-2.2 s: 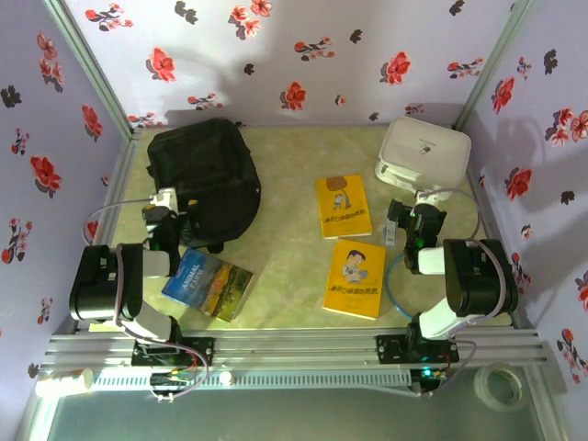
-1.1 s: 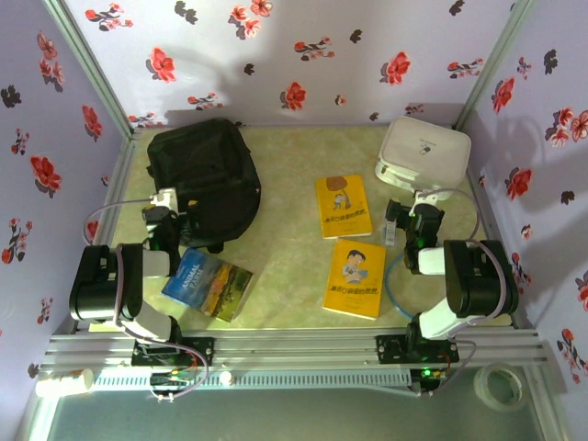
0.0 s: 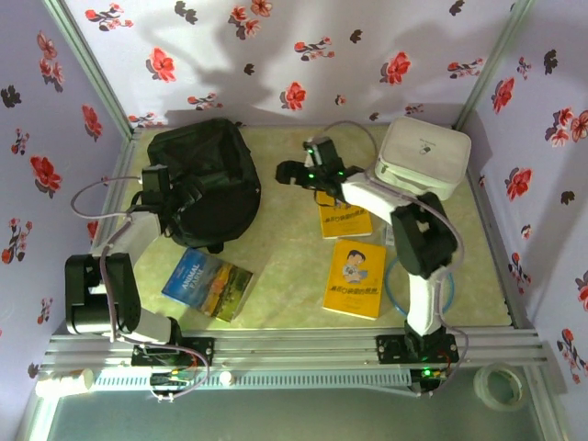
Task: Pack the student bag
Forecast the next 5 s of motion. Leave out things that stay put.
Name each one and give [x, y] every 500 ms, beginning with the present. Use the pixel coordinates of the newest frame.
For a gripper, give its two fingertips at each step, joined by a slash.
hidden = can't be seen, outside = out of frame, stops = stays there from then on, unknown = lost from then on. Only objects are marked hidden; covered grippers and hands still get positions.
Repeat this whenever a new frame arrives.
black backpack: [204, 182] [226, 180] [249, 179] [260, 179] [262, 181] [265, 182] stops
robot's left gripper: [173, 204]/[196, 186] [170, 224]/[192, 204] [204, 207]/[225, 193] [209, 207]/[233, 196] [252, 204]/[269, 197] [292, 214]/[300, 209] [286, 215]/[295, 209] [287, 215]/[296, 210] [298, 211]/[304, 207] [304, 204]/[309, 200] [305, 205]/[309, 202]
robot's right gripper: [281, 173]/[305, 178] [251, 180]/[265, 184] [279, 188]/[286, 190] [304, 201]/[319, 207] [303, 212]/[313, 218] [305, 219]/[312, 223] [306, 220]/[311, 223] [306, 218]/[311, 222] [315, 199]/[322, 205] stops

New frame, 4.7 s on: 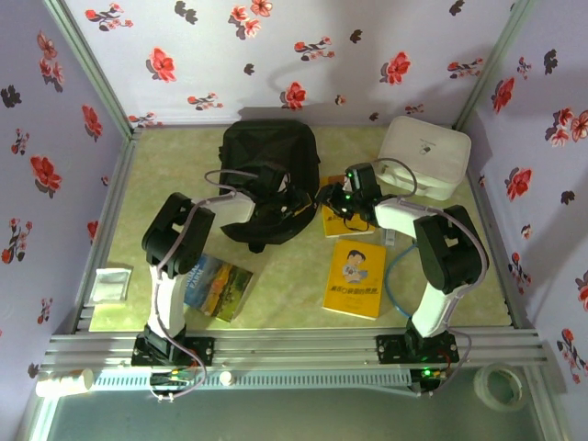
robot's left gripper: [304, 206]/[309, 202] [306, 203]/[310, 200] [309, 199]/[309, 199] [306, 201]/[306, 201] [298, 206]/[298, 206] [283, 213]/[283, 213] [257, 226]/[257, 226] [259, 225]/[259, 225] [259, 223]/[259, 223] [234, 225]/[234, 225] [251, 224]/[251, 224]
robot's right gripper: [319, 197]/[325, 202] [319, 199]/[325, 204] [320, 200]/[326, 204] [318, 188]/[324, 193] [308, 185]/[315, 190] [307, 188]/[308, 188] [310, 187]/[310, 187] [302, 197]/[313, 207] [295, 217]/[300, 221] [312, 208]/[314, 210] [308, 204]/[322, 218]

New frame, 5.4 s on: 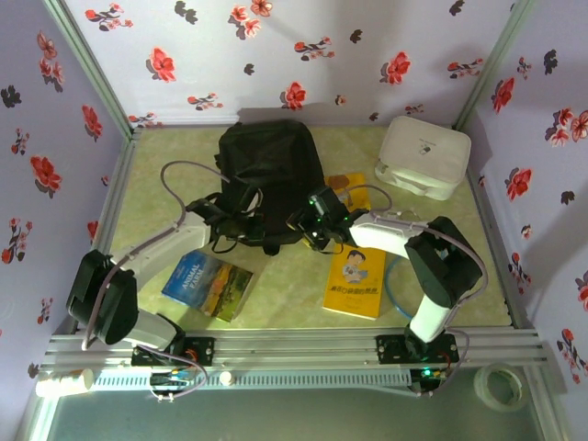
black backpack: [270, 182] [272, 184] [272, 184] [272, 183] [272, 182] [268, 179] [266, 177] [258, 178] [246, 179] [233, 181] [231, 181]
robot's left gripper: [260, 231]/[260, 231] [250, 229]/[250, 229] [236, 231]/[236, 231] [230, 221]/[230, 221] [228, 208]/[228, 208] [220, 201]/[220, 201] [205, 201]/[224, 193] [244, 203]/[267, 199] [236, 219]/[258, 215] [241, 198]/[270, 195] [301, 203]/[330, 201]
robot's right gripper: [293, 224]/[304, 237] [307, 227]/[311, 230] [308, 227]/[311, 229] [310, 225]/[313, 227] [312, 224]/[314, 226] [301, 221]/[305, 225] [308, 200]/[324, 210] [316, 189]/[331, 196] [286, 191]/[294, 194] [320, 180]/[336, 187] [363, 202]/[379, 207]

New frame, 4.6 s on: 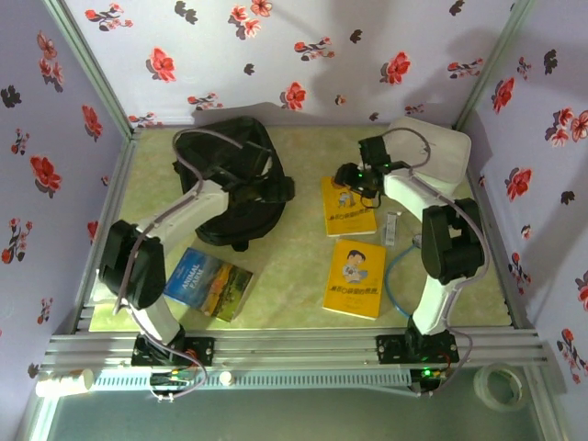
yellow book with figure and brown circle: [348, 204] [348, 204] [341, 203] [337, 203] [338, 199] [337, 195] [333, 193] [296, 150] [295, 141] stops
robot's left gripper: [258, 192]/[288, 190] [306, 206]/[333, 204] [313, 215]/[333, 211] [312, 215]/[331, 211] [316, 210]/[329, 204] [326, 204]/[335, 200] [323, 203]/[325, 202] [290, 167]/[292, 165] [292, 156]/[293, 154] stops
robot's right gripper: [339, 180]/[355, 188] [363, 205]/[377, 209] [354, 209]/[362, 211] [353, 209]/[359, 211] [353, 209]/[358, 211] [350, 206]/[355, 209] [345, 204]/[359, 212] [335, 168]/[345, 189] [319, 151]/[318, 173] [310, 153]/[308, 174] [311, 159]/[308, 185]

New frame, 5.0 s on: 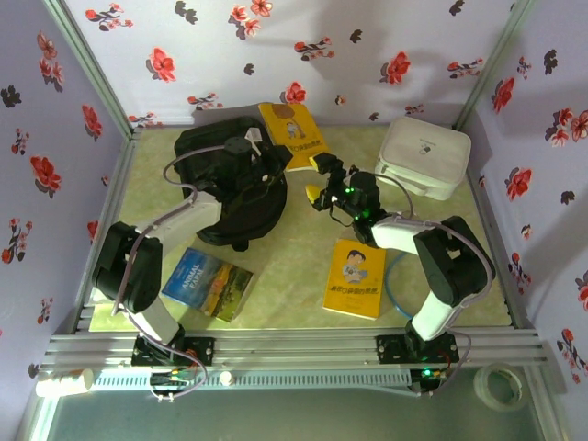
black backpack: [231, 181] [231, 181] [231, 181] [231, 181] [250, 183] [255, 184] [255, 184] [255, 184] [255, 184] [260, 184] [266, 184]
yellow book with figure and brown circle: [295, 137] [298, 140] [316, 155] [337, 170] [352, 174] [359, 182] [360, 183] [360, 183] [361, 183] [362, 180] [347, 190]
robot's left gripper: [292, 154]/[293, 153] [293, 155]/[295, 153] [273, 174]/[288, 161] [246, 217]/[272, 211] [290, 216]/[313, 214] [280, 216]/[295, 223] [288, 221]/[296, 226] [290, 221]/[299, 228] [293, 228]/[298, 231] [295, 204]/[295, 204] [295, 165]/[295, 165]
robot's right gripper: [311, 159]/[308, 185] [310, 152]/[309, 161] [329, 166]/[329, 169] [349, 181]/[350, 183] [358, 182]/[360, 185] [366, 190]/[368, 192] [366, 191]/[368, 193] [367, 191]/[368, 193] [367, 192]/[368, 194] [371, 190]/[373, 192] [360, 194]/[362, 196]

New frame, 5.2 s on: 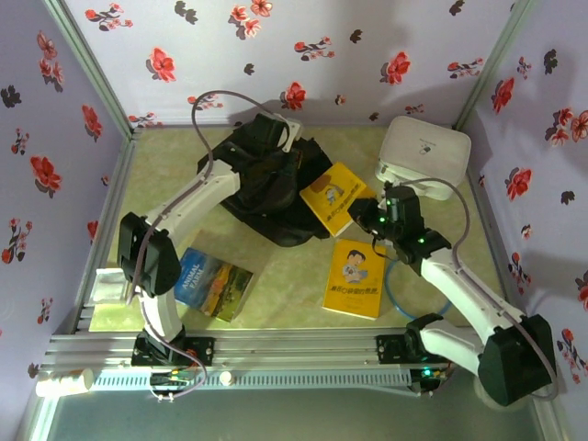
yellow book with figure and brown circle: [337, 198] [308, 188] [290, 181] [274, 174] [276, 175] [274, 176] [277, 182] hidden hidden hidden hidden
robot's left gripper: [297, 159]/[297, 159] [301, 156]/[301, 156] [302, 156]/[302, 156] [297, 156]/[297, 156] [290, 153]/[290, 153] [293, 155]/[293, 155] [287, 161]/[287, 161] [287, 186]/[306, 189] [316, 229]/[339, 231] [324, 249]/[342, 251] [328, 256]/[338, 256]
robot's right gripper: [350, 206]/[352, 208] [320, 197]/[322, 199] [300, 179]/[301, 181] [287, 176]/[289, 178] [290, 184]/[292, 186] [286, 180]/[288, 182] [301, 182]/[311, 193] [347, 208]/[364, 221] [368, 249]/[385, 261] [369, 256]/[383, 265] [367, 255]/[378, 264]

